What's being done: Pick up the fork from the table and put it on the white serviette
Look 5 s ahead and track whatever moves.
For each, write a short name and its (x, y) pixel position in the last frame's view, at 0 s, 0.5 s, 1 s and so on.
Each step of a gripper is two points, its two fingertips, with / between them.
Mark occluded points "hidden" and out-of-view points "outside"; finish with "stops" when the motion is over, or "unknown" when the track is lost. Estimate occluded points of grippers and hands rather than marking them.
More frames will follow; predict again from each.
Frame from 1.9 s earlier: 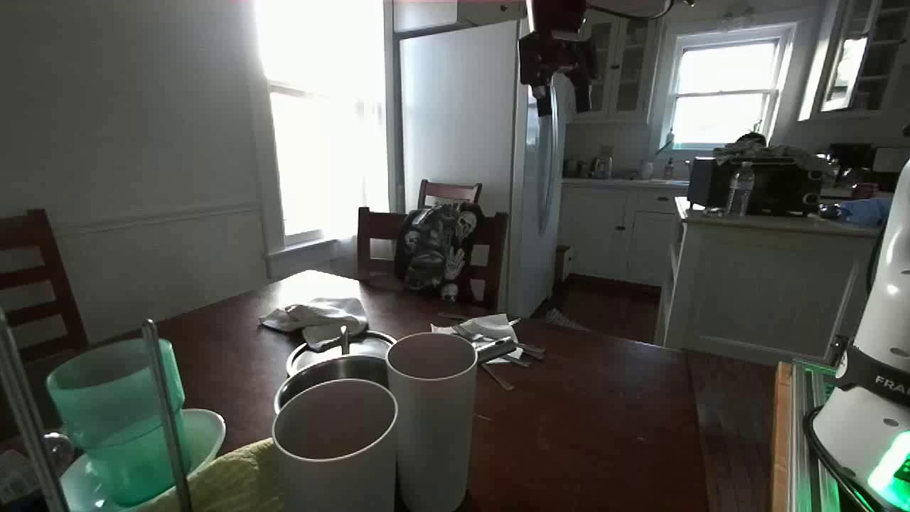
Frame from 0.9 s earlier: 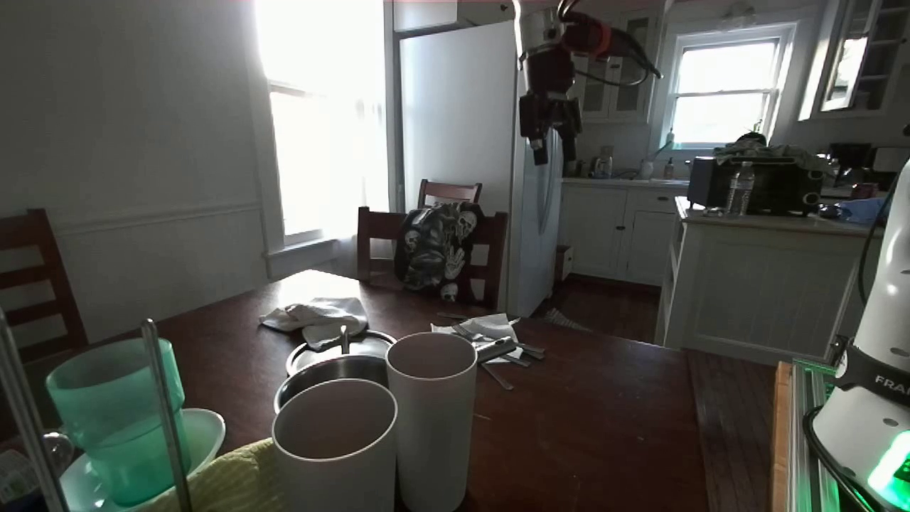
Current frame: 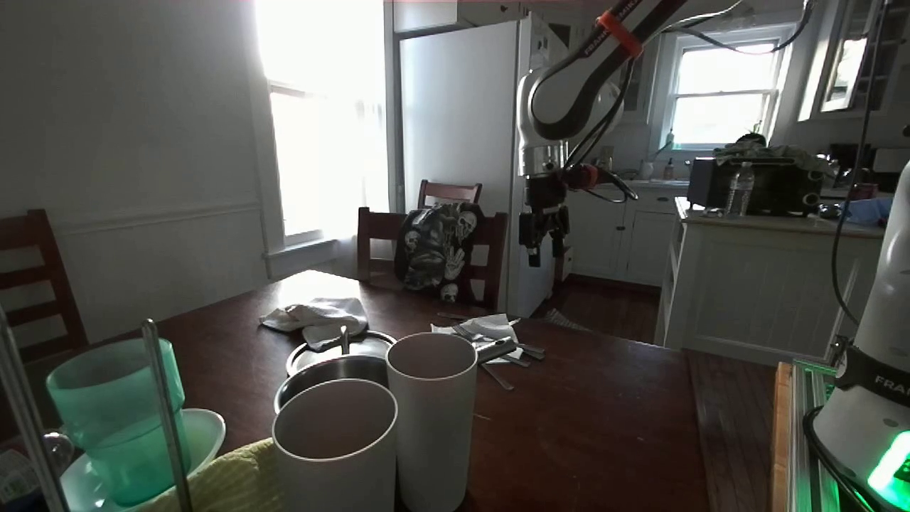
gripper: (557, 256)/(536, 266) (554, 260)/(533, 270) (531, 282)/(508, 292) (502, 292)/(477, 300) (492, 306)/(475, 312) (491, 312)/(476, 317) (490, 314)/(477, 319) (489, 315)/(479, 319) (493, 311)/(483, 315) (495, 312)/(480, 318) (494, 316)/(482, 323)

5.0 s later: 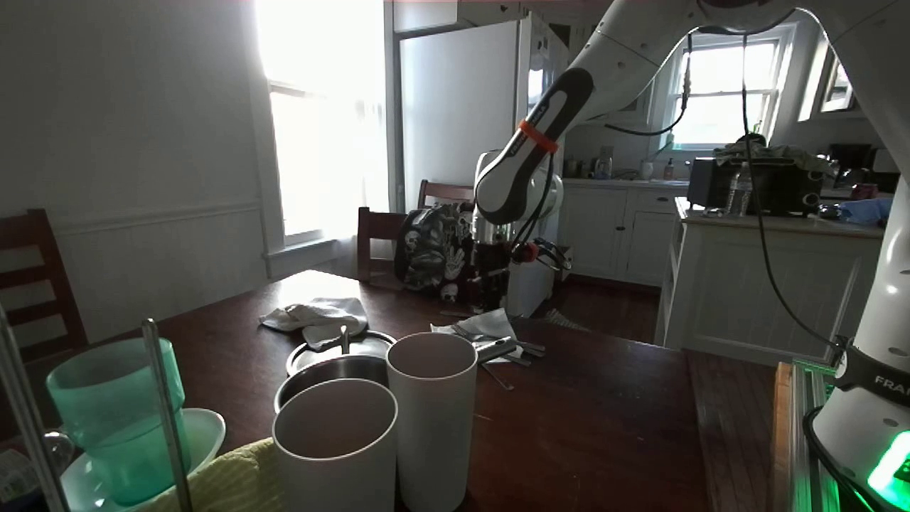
silver fork: (469, 317) (473, 316) (476, 302) (497, 262) (502, 261) (502, 270) (499, 283) (493, 299) (487, 315) (485, 323) (483, 325)
gripper: (494, 316)/(482, 323) (486, 317)/(483, 320) (481, 307)/(479, 309) (501, 263)/(497, 263) (512, 246)/(507, 246) (509, 267)/(504, 266) (505, 274)/(499, 273) (500, 292)/(495, 290) (494, 315)/(489, 313) (486, 324)/(482, 322) (489, 328)/(486, 326)

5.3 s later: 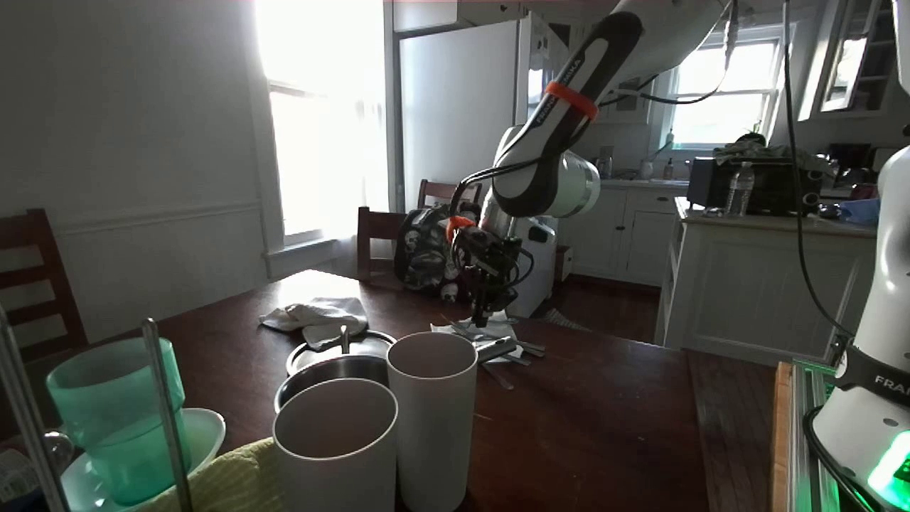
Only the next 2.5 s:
silver fork: (481, 327) (487, 330) (494, 332) (500, 335) stops
gripper: (481, 326)/(477, 324) (481, 325)/(478, 322) (487, 324)/(485, 321) (493, 334)/(492, 331) (496, 336)/(493, 330) (499, 321)/(484, 304)

